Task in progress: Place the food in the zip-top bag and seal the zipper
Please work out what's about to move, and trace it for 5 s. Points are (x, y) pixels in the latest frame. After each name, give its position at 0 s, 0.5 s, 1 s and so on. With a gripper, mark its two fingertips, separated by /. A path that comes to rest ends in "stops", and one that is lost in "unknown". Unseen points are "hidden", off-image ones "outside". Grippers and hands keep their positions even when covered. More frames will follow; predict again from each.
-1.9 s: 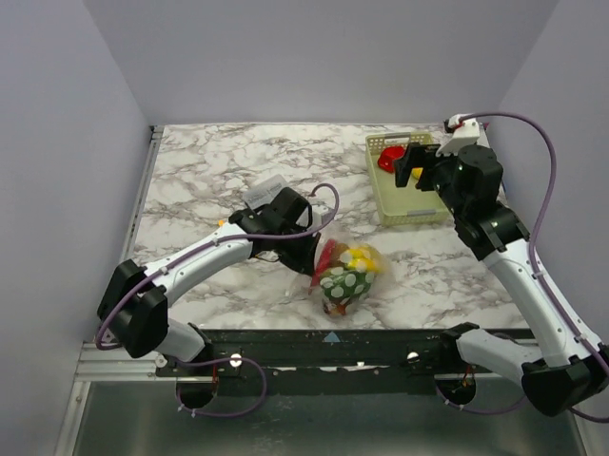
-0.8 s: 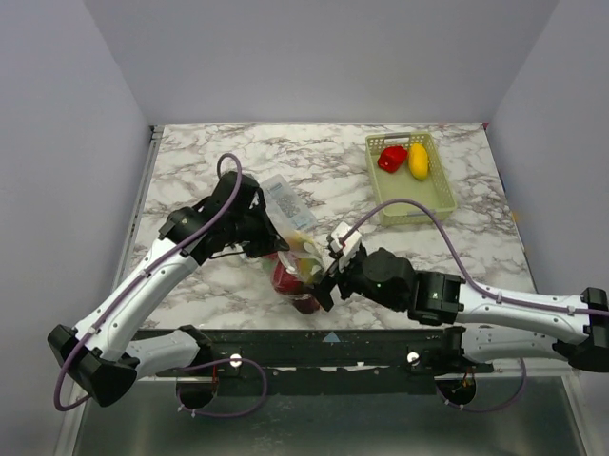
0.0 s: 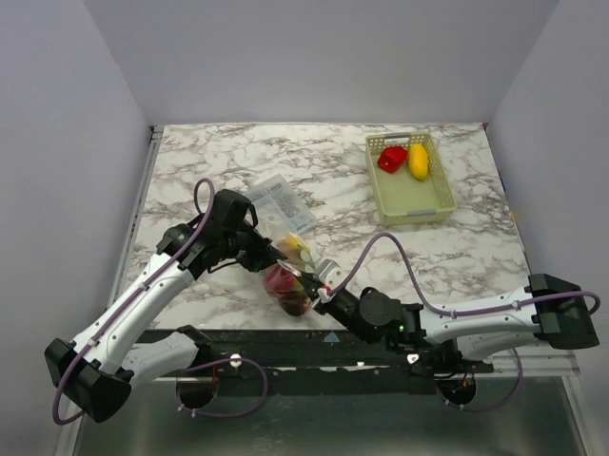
clear zip-top bag of toy food: (289, 273) (298, 271) (306, 269) (311, 264) (319, 267) (322, 272) (321, 273) (321, 274) (321, 276) (320, 279) (318, 283)
robot's left gripper: (285, 257)/(286, 257) (271, 246)/(293, 238) (299, 228)/(314, 253) (314, 223)/(327, 242) (321, 219)/(332, 236) (339, 228)/(343, 245) (344, 238)/(346, 245) (342, 242)/(342, 244) (336, 252)/(336, 254) (338, 251)/(339, 252) (340, 248)/(341, 250)
robot's right gripper: (295, 270)/(295, 270) (314, 252)/(314, 252) (323, 253)/(323, 253) (336, 240)/(336, 240) (338, 234)/(338, 234) (336, 244)/(336, 244) (334, 247)/(334, 247) (333, 248)/(333, 248) (339, 244)/(339, 244) (337, 258)/(345, 242) (342, 267)/(347, 252)

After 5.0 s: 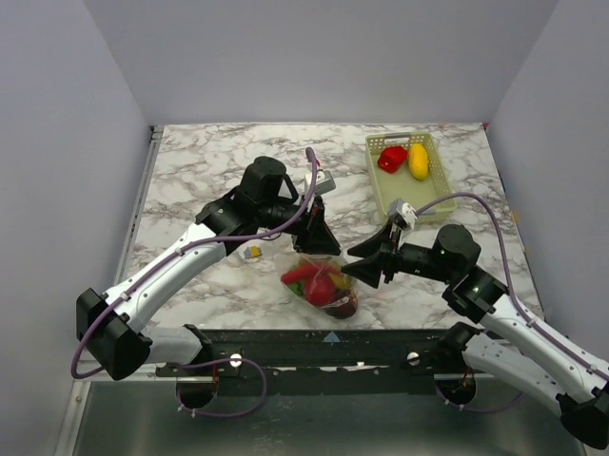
robot's left gripper: (340, 248)/(341, 250) (340, 248)/(341, 253) (319, 252)/(324, 266) (323, 256)/(323, 257) (324, 256)/(324, 257) (324, 256)/(324, 256) (324, 257)/(324, 257) (324, 258)/(324, 259) stops
robot's right gripper: (342, 267)/(347, 252) (331, 259)/(331, 259) (335, 266)/(335, 266) (337, 254)/(342, 244) (334, 243)/(340, 237) (333, 248)/(335, 246) (331, 245)/(333, 243) (331, 246)/(332, 246) (327, 252)/(327, 252) (319, 256)/(319, 256) (335, 258)/(342, 248)

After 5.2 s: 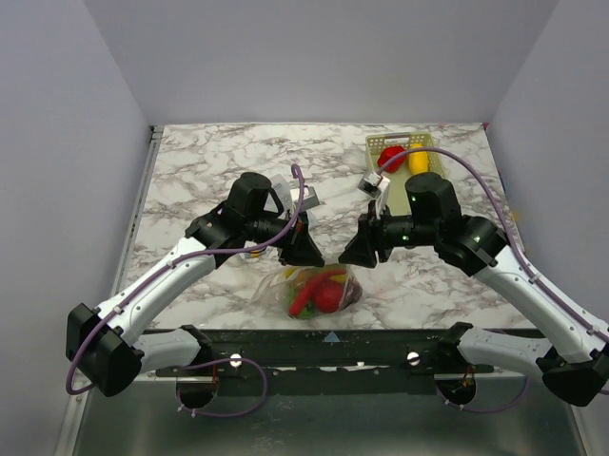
clear zip-top bag of toy food: (317, 290) (317, 290) (317, 290) (318, 290) (318, 288) (322, 282) (326, 279) (336, 279) (344, 275) (345, 274) (355, 263)
robot's left gripper: (325, 262)/(325, 262) (325, 262)/(325, 262) (326, 255)/(329, 269) (331, 255)/(333, 261) (332, 255)/(333, 256) (324, 251)/(325, 253) (313, 256)/(314, 257) (308, 264)/(309, 265) (301, 270)/(302, 272) (295, 272)/(296, 274) (261, 242)/(282, 256)
robot's right gripper: (339, 259)/(344, 250) (334, 257)/(335, 256) (334, 257)/(334, 257) (333, 257)/(333, 257) (335, 254)/(335, 254) (349, 239)/(349, 239) (364, 232)/(364, 232) (379, 234)/(379, 234) (392, 233)/(392, 233) stops

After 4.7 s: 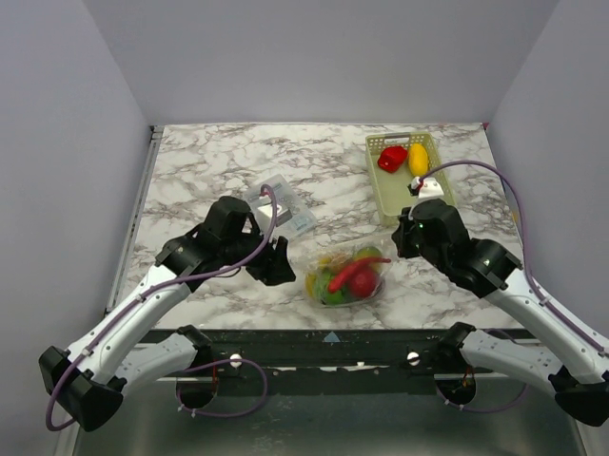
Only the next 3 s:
clear zip-top bag of toy food: (345, 274) (360, 257) (379, 249) (407, 256) (413, 257) stops
robot's left gripper: (285, 267)/(295, 276) (256, 237)/(279, 253) (257, 240)/(279, 256) (265, 244)/(285, 261) (262, 245)/(283, 263) (266, 247)/(286, 266) (216, 208)/(249, 233)
robot's right gripper: (394, 235)/(394, 235) (398, 233)/(398, 233) (440, 251)/(440, 251) (465, 272)/(467, 275) (480, 275)/(483, 282) (402, 221)/(424, 232) (438, 167)/(472, 177)

